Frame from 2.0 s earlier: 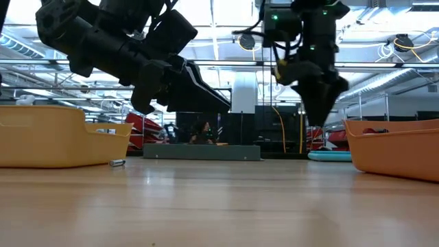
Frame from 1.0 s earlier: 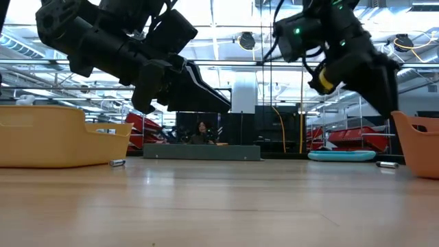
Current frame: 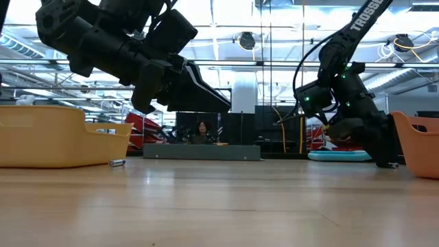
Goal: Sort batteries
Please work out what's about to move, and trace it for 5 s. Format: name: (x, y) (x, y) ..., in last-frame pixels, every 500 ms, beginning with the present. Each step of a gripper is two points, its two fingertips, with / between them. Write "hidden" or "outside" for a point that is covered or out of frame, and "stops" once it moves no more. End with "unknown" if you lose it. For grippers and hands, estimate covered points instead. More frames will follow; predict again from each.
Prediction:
black and silver battery: (387, 165) (377, 134) (368, 104) hidden hidden hidden hidden hidden hidden hidden hidden
robot's left gripper: (231, 105)/(230, 108) (231, 105)/(230, 108) (229, 109)/(228, 113) (219, 125)/(220, 126) (202, 92)/(203, 90) (201, 93)/(202, 92) (201, 93)/(202, 92) (200, 94)/(201, 93) stops
robot's right gripper: (388, 169)/(396, 167) (384, 166)/(384, 166) (367, 107)/(367, 107) outside outside outside outside outside outside outside outside

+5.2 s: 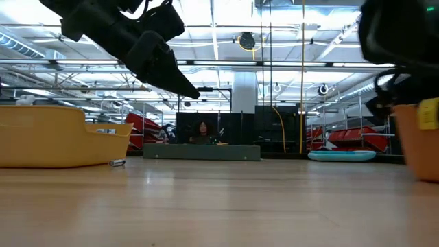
orange plastic bin: (424, 143) (401, 148) stops
black and silver battery: hidden hidden hidden (278, 78) (232, 68) (225, 58) (219, 60) (176, 80) (121, 99) hidden hidden
robot's left gripper: (199, 96)/(200, 95) (199, 96)/(199, 96) (206, 86)/(205, 87) (225, 50)/(225, 46) (225, 57)/(226, 51) (226, 53)/(228, 46) (227, 51)/(227, 49) (197, 68)/(197, 66) (106, 108)/(106, 108) (94, 121)/(97, 121) (138, 109)/(135, 108)
robot's right gripper: outside (403, 163)/(403, 163) (375, 117)/(375, 117) (262, 72)/(262, 72) (232, 69)/(232, 69) (225, 56)/(225, 56) (223, 53)/(224, 55) (236, 80)/(240, 86) (242, 92)/(246, 96) stops

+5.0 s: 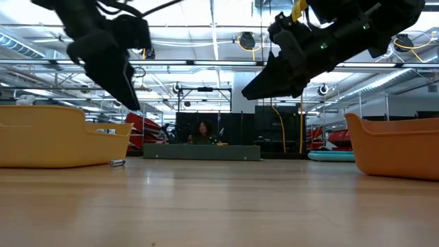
black and silver battery: (117, 163) (117, 163) (117, 163) (121, 163) (132, 163) (137, 163) (135, 158) (104, 130) (80, 107) hidden hidden
robot's left gripper: (138, 109)/(135, 108) (131, 146)/(117, 149) (116, 161)/(106, 166) (124, 162)/(113, 165) (142, 159)/(130, 163) (145, 170)/(134, 175) (151, 170)/(142, 174) (142, 151)/(135, 152) (72, 112)/(63, 112) (47, 146)/(38, 151) (62, 139)/(49, 148)
robot's right gripper: (243, 93)/(247, 97) (247, 99)/(250, 101) (248, 101)/(252, 104) (250, 103)/(253, 106) (250, 103)/(253, 106) (250, 102)/(253, 105) (250, 102)/(253, 105) (249, 102)/(253, 105) (250, 103)/(253, 106) (250, 103)/(253, 106) (249, 98)/(252, 103)

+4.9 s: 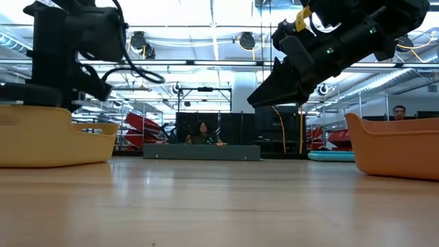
robot's left gripper: (55, 143)/(42, 151) (93, 106)/(86, 106) (122, 76)/(120, 66) (119, 73)/(119, 67) (110, 83)/(110, 80) (100, 64)/(100, 63) (69, 35)/(65, 32) (74, 36)/(70, 34) (82, 40)/(79, 38) stops
robot's right gripper: (249, 101)/(252, 105) (264, 68)/(266, 75) (290, 72)/(290, 74) (307, 73)/(307, 73) (317, 59)/(317, 59) (332, 49)/(332, 49) (343, 38)/(343, 38) (333, 64)/(333, 64) (333, 78)/(333, 78) stops

